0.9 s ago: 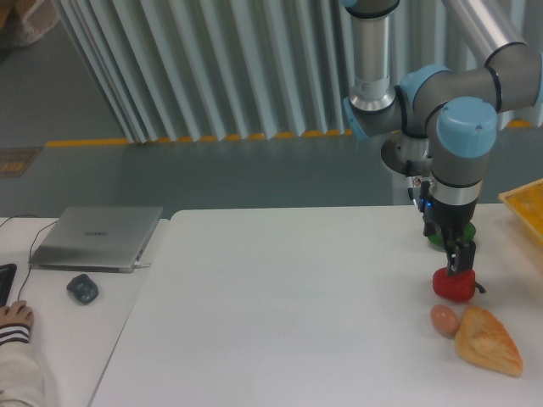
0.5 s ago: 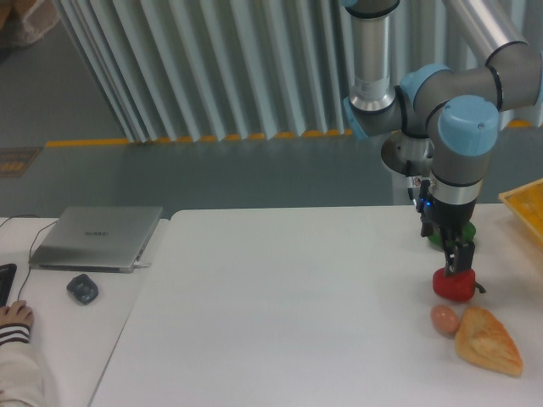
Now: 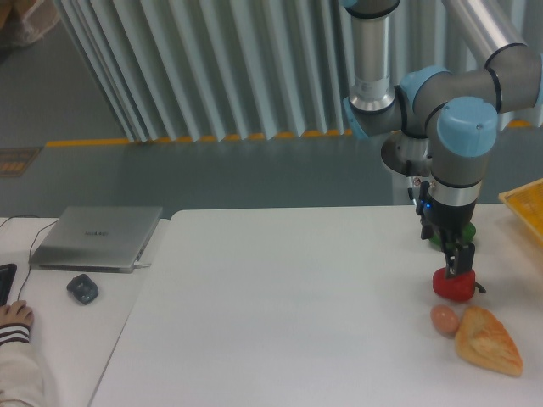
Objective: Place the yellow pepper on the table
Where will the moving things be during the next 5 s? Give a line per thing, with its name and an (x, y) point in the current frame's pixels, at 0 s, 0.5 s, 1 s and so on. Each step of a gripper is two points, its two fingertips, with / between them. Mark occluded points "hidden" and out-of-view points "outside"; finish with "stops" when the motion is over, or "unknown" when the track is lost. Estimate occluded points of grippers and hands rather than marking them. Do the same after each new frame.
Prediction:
gripper: (451, 278)/(428, 242) (475, 279)/(448, 245) (528, 282)/(495, 248) outside outside outside outside outside outside outside outside

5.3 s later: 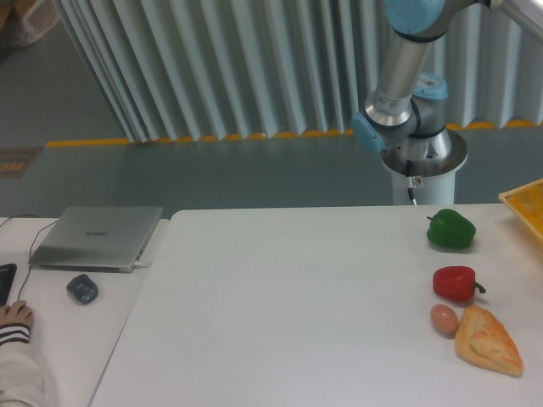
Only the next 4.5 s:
yellow bell pepper: hidden hidden (519, 253) (465, 274) (406, 308) (418, 323) (415, 333) (409, 348) (406, 354) (406, 354)
gripper: outside outside outside/(538, 243) (473, 281)/(457, 267) (408, 319)/(391, 307) (427, 334)/(410, 323) (440, 337)/(398, 312) (440, 335)/(398, 310) (489, 312)/(459, 280) (509, 298)/(484, 261)

